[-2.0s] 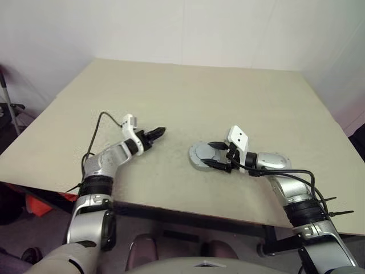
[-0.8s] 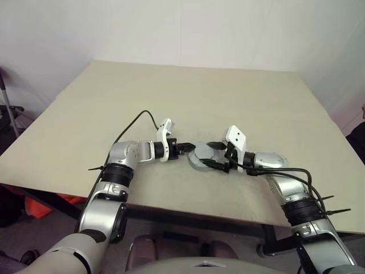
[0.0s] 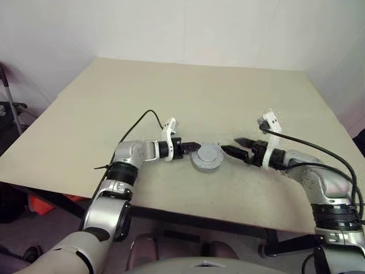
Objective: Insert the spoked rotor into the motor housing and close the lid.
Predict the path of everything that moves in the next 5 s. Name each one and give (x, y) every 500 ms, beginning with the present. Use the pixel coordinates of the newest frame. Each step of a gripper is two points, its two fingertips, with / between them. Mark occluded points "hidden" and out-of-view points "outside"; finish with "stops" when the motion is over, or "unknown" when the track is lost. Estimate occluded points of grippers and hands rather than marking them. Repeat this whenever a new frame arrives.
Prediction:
grey round lid: (208, 155) (207, 155) (205, 153) (199, 151) (197, 149) stops
grey round motor housing: (207, 159) (207, 159) (204, 158) (199, 156) (197, 154) stops
left gripper: (201, 146)/(198, 149) (200, 144)/(197, 147) (194, 144)/(192, 147) (188, 141)/(186, 144) (185, 132)/(182, 135) (181, 130)/(179, 134) (175, 129)/(172, 133) (164, 127)/(162, 130) (165, 130)/(162, 133) (163, 131)/(161, 135) (162, 132)/(160, 135)
right gripper: (221, 147)/(234, 139) (220, 166)/(223, 168) (211, 157)/(215, 163) (207, 147)/(212, 155) (205, 144)/(212, 151) (212, 144)/(225, 144) (209, 140)/(226, 133) (194, 142)/(210, 131) (192, 149)/(207, 137) (189, 149)/(203, 136) (191, 149)/(204, 137)

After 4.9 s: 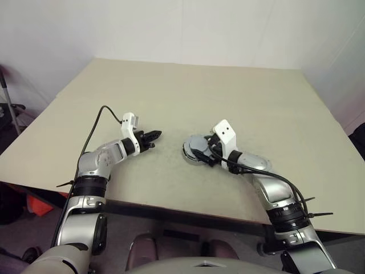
right gripper: (191, 149)/(204, 136) (192, 147)/(203, 137) (193, 145)/(202, 137) (191, 146)/(202, 136) (191, 146)/(202, 136) (190, 147)/(202, 135) (187, 149)/(199, 137) stops

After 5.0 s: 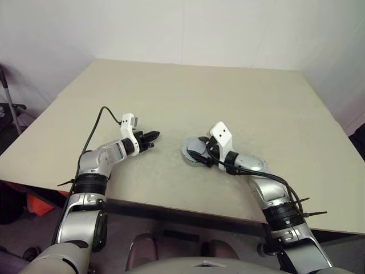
left gripper: (160, 132)/(158, 136) (167, 131)/(165, 135) (174, 130)/(171, 133) (186, 127)/(184, 131) (188, 137)/(186, 140) (190, 145)/(188, 148) (190, 146)/(188, 149) (193, 144)/(191, 147) (194, 144)/(191, 148) (194, 144)/(192, 148) (191, 142)/(188, 146)
right gripper: (187, 150)/(198, 138) (188, 152)/(199, 139) (188, 153)/(199, 140) (189, 154)/(199, 140) (189, 154)/(199, 140) (189, 154)/(199, 140) (190, 155)/(203, 139) (192, 151)/(206, 136) (209, 152)/(215, 151) (215, 154)/(218, 158) (203, 148)/(208, 159)

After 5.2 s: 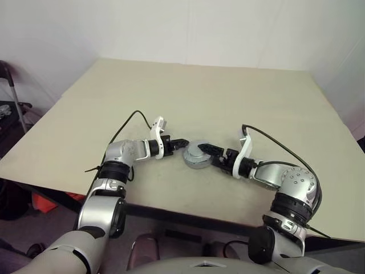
grey round lid: (198, 152) (199, 142) (201, 130) (200, 115) (186, 114) (179, 114) (179, 116) (156, 118) (124, 119) (119, 125) (116, 126)
grey round motor housing: (198, 156) (199, 146) (201, 134) (200, 120) (186, 118) (179, 118) (179, 120) (156, 122) (125, 123) (120, 129) (117, 130)
left gripper: (189, 142)/(187, 145) (181, 137)/(178, 140) (172, 131)/(170, 134) (164, 119)/(162, 125) (169, 105)/(166, 122) (178, 104)/(176, 121) (182, 109)/(179, 123) (158, 111)/(156, 124) (124, 112)/(125, 125) (114, 115)/(115, 130) (107, 108)/(104, 123)
right gripper: (198, 146)/(204, 160) (199, 137)/(203, 151) (203, 126)/(205, 139) (204, 112)/(203, 126) (189, 111)/(190, 124) (182, 110)/(184, 123) (186, 108)/(191, 122) (195, 107)/(201, 120) (203, 108)/(209, 119) (200, 109)/(207, 119) (201, 110)/(210, 117)

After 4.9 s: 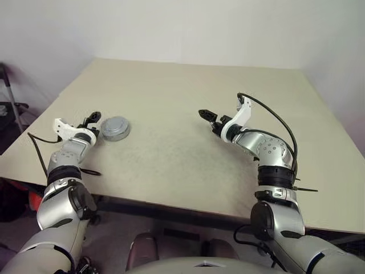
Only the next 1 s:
left gripper: (99, 112)/(100, 130) (138, 91)/(122, 94) (184, 122)/(169, 111)
right gripper: (198, 111)/(206, 119) (211, 108)/(227, 108) (226, 122)/(245, 113)

